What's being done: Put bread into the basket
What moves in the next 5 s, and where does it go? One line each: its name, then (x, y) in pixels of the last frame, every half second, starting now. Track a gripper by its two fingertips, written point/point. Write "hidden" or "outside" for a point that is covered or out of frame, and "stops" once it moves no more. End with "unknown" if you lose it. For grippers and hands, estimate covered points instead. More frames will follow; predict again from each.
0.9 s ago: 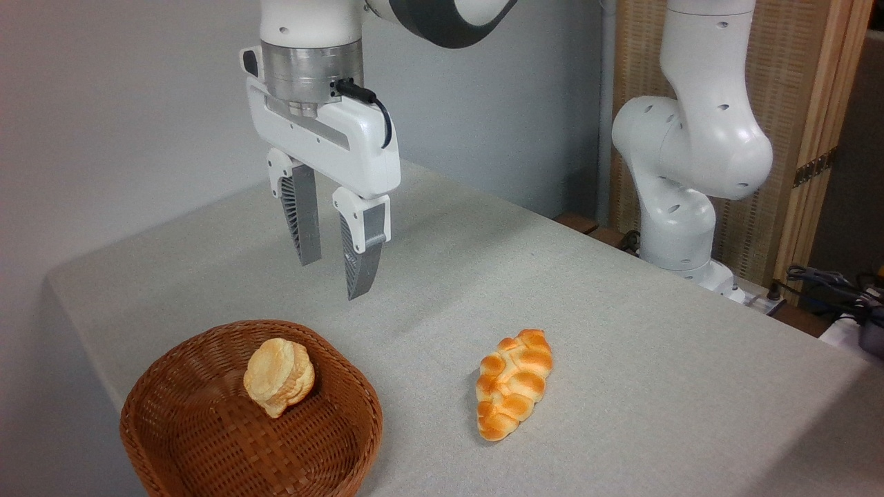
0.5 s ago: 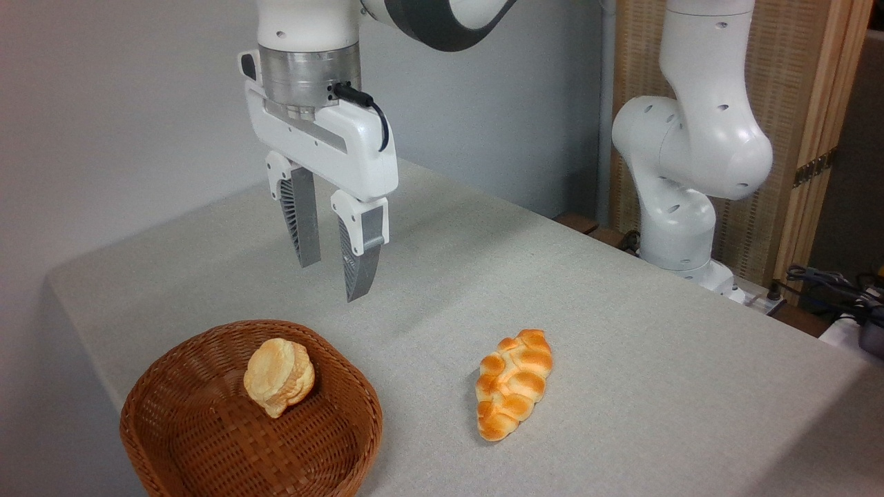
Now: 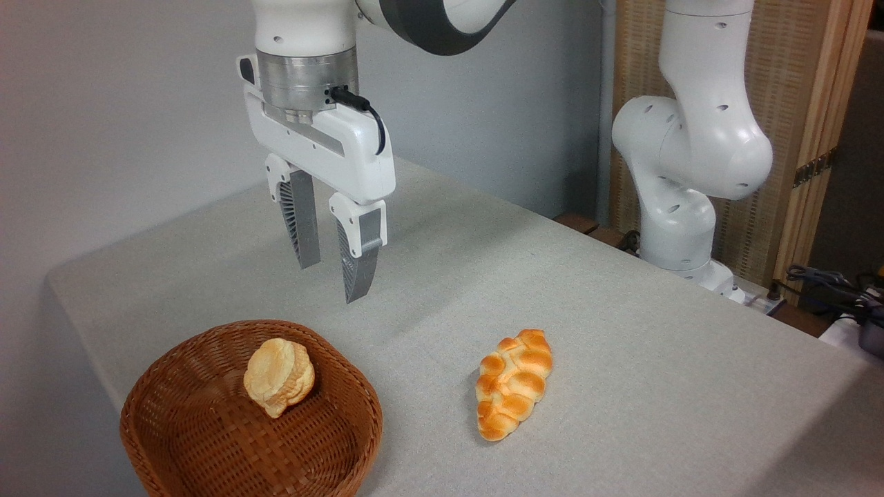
robot gripper: (311, 265)/(356, 300) (312, 263)/(355, 297) (318, 254)/(358, 285) (327, 259)/(367, 290) (327, 257)/(369, 287) (334, 260)/(377, 290) (432, 311)/(492, 341) (460, 355)/(520, 387) (465, 376)/(521, 406) (481, 386)/(530, 415) (488, 389)/(532, 418)

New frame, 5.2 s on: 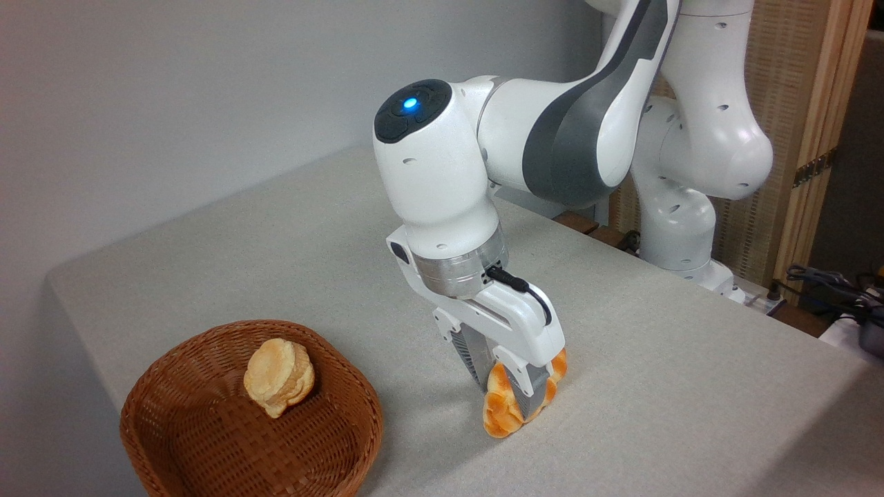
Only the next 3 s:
braided bread loaf: (522, 387) (505, 372) (426, 329) (330, 321) (282, 369) (233, 416) (204, 445)
robot gripper: (488, 389)/(532, 418) (480, 378)/(498, 391) (400, 337)/(415, 348) (307, 311)/(325, 325) (263, 315)/(294, 335) (219, 319)/(263, 346) (192, 322)/(245, 352)

